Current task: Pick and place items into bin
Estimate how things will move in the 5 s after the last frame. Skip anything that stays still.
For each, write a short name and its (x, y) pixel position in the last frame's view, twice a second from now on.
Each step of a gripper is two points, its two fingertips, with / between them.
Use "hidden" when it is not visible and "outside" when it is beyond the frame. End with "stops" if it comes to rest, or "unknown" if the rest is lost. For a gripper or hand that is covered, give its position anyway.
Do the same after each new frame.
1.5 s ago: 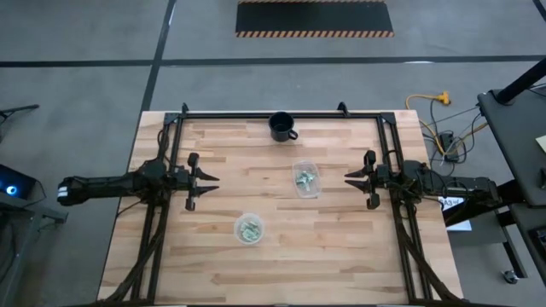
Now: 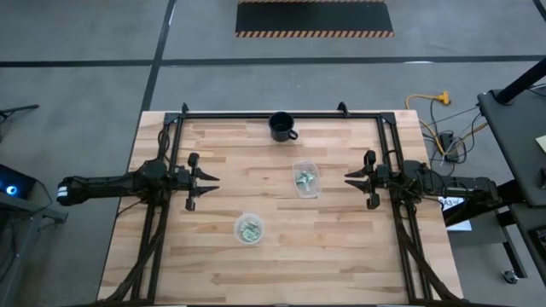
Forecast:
robot's right gripper: (344, 180)/(344, 176) (344, 180)/(344, 176) (345, 180)/(344, 176) (345, 169)/(346, 165) stops

